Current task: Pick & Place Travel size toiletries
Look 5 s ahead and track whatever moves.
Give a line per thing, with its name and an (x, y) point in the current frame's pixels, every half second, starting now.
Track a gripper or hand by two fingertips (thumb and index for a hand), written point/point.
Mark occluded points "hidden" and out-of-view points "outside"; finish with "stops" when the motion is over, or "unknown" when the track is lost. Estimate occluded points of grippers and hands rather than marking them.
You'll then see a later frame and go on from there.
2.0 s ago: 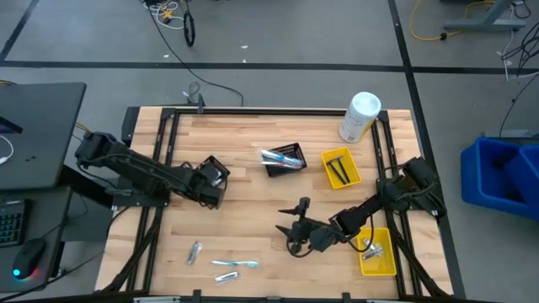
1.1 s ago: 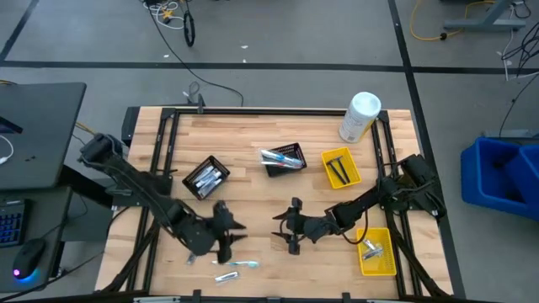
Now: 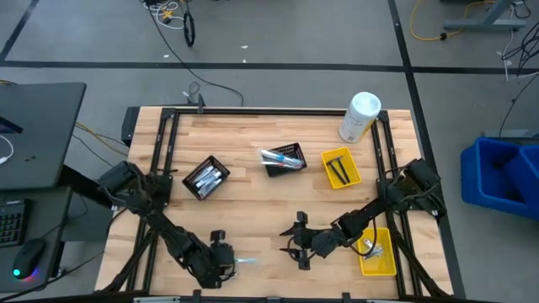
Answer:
white and teal toothbrush: (234, 261) (241, 248) (263, 204) (276, 163) (278, 153) stops
robot's left gripper: (231, 256)/(231, 265) (238, 248)/(238, 250) (253, 208)/(254, 210) (266, 151)/(267, 153) (266, 149)/(266, 150) (273, 151)/(273, 153) (272, 151)/(271, 156) (278, 158)/(278, 167) (263, 210)/(261, 221) (235, 237)/(237, 248) (215, 225)/(219, 234)
robot's right gripper: (280, 249)/(280, 236) (279, 246)/(279, 231) (302, 230)/(304, 218) (304, 230)/(306, 219) (304, 230)/(306, 220) (304, 230)/(306, 220) (303, 230)/(305, 220) (303, 230)/(305, 220) (302, 231)/(304, 221) (293, 236)/(294, 225) (292, 236)/(293, 226)

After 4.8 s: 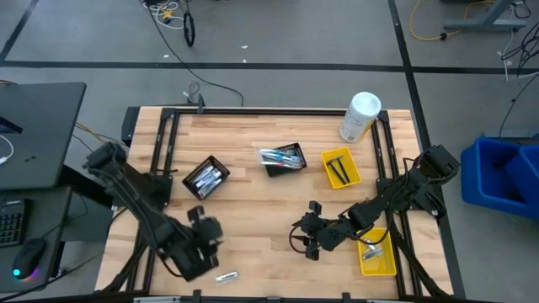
robot's left gripper: (221, 232)/(224, 242) (204, 238)/(209, 244) (194, 248)/(199, 253) (191, 251)/(196, 256) (206, 250)/(207, 252) (253, 240)/(254, 243) (267, 236)/(267, 238) (269, 228)/(269, 231) (269, 229)/(269, 233) (271, 223)/(271, 228) (269, 216)/(269, 225)
robot's right gripper: (291, 236)/(293, 226) (292, 236)/(293, 226) (292, 236)/(293, 227) (292, 236)/(293, 227) (289, 233)/(290, 223) (278, 245)/(274, 233) (273, 238)/(269, 226) (271, 234)/(269, 228) (271, 233)/(270, 231) (273, 231)/(273, 229) (302, 239)/(302, 237)

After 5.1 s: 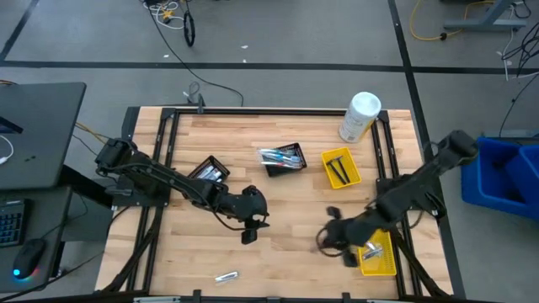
small silver-white toiletry tube: (227, 277) (227, 277) (227, 277) (227, 277) (227, 277) hidden hidden hidden (260, 248) (277, 238) (276, 237)
robot's left gripper: (269, 216)/(269, 225) (269, 215)/(270, 223) (269, 215)/(270, 224) (268, 218)/(269, 226) (255, 238)/(255, 247) (233, 259)/(233, 268) (235, 269)/(234, 282) (237, 265)/(236, 273) (262, 247)/(262, 250) (278, 238)/(278, 241) (276, 235)/(276, 238)
robot's right gripper: (317, 245)/(316, 243) (381, 261)/(381, 259) (376, 258)/(376, 254) (372, 257)/(373, 249) (352, 250)/(353, 243) (306, 228)/(305, 219) (302, 230)/(302, 216) (298, 234)/(297, 219) (282, 247)/(280, 235) (280, 243)/(279, 232) (279, 237)/(279, 232)

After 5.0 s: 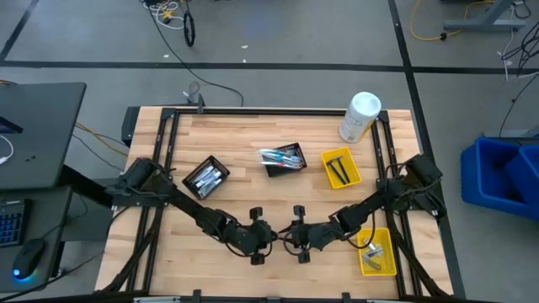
small silver-white toiletry tube: (276, 237) (277, 236) (277, 236) (278, 236) hidden hidden hidden (374, 260) (374, 260) hidden (375, 259)
robot's left gripper: (276, 235)/(276, 238) (277, 234)/(277, 237) (278, 232)/(278, 236) (278, 231)/(278, 237) (278, 229)/(278, 239) (277, 229)/(278, 239) (276, 227)/(278, 237) (276, 227)/(278, 236) (276, 227)/(279, 236) (278, 225)/(279, 235) (278, 221)/(279, 231)
robot's right gripper: (279, 237)/(279, 232) (279, 238)/(279, 232) (279, 236)/(278, 232) (279, 237)/(278, 234) (290, 243)/(289, 239) (349, 251)/(347, 248) (389, 243)/(387, 240) (381, 261)/(379, 257) (382, 258)/(379, 250) (378, 280)/(374, 271) (325, 254)/(323, 245)

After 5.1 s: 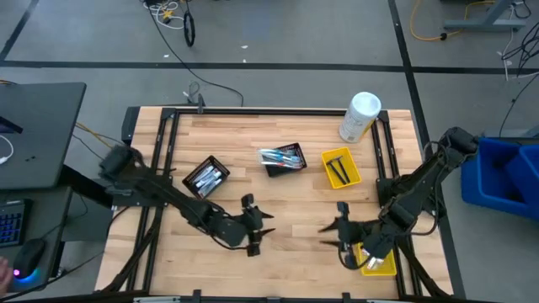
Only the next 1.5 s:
human hand: (1, 261)/(7, 260) (20, 248)/(36, 249) stops
robot's left gripper: (274, 218)/(276, 228) (239, 178)/(242, 188) (225, 176)/(226, 186) (214, 166)/(215, 175)
robot's right gripper: (320, 244)/(319, 234) (340, 222)/(337, 212) (348, 215)/(344, 206) (358, 208)/(353, 200)

